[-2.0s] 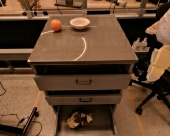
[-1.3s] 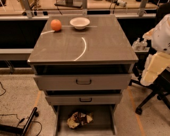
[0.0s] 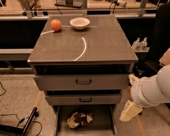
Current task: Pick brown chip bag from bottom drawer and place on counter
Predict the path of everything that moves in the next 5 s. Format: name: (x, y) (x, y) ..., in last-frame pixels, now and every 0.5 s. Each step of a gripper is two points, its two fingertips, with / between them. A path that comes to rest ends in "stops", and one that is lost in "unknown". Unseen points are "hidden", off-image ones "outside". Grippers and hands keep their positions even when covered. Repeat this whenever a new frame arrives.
robot gripper: (130, 75)/(123, 120) (123, 80)/(116, 121) (118, 87)/(110, 124) (112, 95)/(105, 129) (110, 98)/(103, 131) (105, 98)/(99, 129) (99, 100)/(95, 128) (96, 102)/(93, 130) (94, 105)/(91, 132) (91, 107)/(88, 133) (88, 108)/(85, 133)

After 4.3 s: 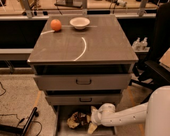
brown chip bag: (80, 119) (80, 119) (80, 119) (79, 119) (78, 119) (78, 119) (75, 120) (74, 120) stops
robot gripper: (92, 107)/(90, 133) (89, 108)/(86, 133) (86, 109)/(82, 133) (83, 110)/(79, 133) (81, 110)/(77, 131) (79, 110)/(75, 129) (76, 113)/(74, 126) (75, 115)/(74, 125) (75, 117)/(73, 124) stops

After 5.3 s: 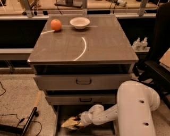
brown chip bag: (76, 122) (83, 123) (88, 121) (93, 119) (99, 117) (98, 117) (102, 111) (108, 100) (112, 86) (112, 72) (113, 67)
robot gripper: (77, 118)/(75, 125) (84, 118)/(83, 124) (90, 116)/(89, 124) (96, 114)/(95, 122) (102, 112)/(101, 121) (102, 111)/(100, 121) (106, 105)/(104, 116) (113, 93)/(111, 105) (116, 79)/(114, 90) (117, 64)/(115, 76) (117, 59)/(116, 71)

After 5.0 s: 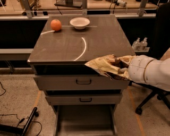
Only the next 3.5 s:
brown chip bag: (113, 67) (113, 59) (113, 51) (112, 44) (112, 37) (110, 31) (109, 27) (109, 30)
robot gripper: (117, 59)/(116, 71) (118, 51)/(116, 62) (117, 43)/(115, 54) (115, 35)/(113, 46) (113, 27)/(111, 39) (111, 22)/(110, 33) (110, 18)/(109, 29) (108, 16)/(108, 31)

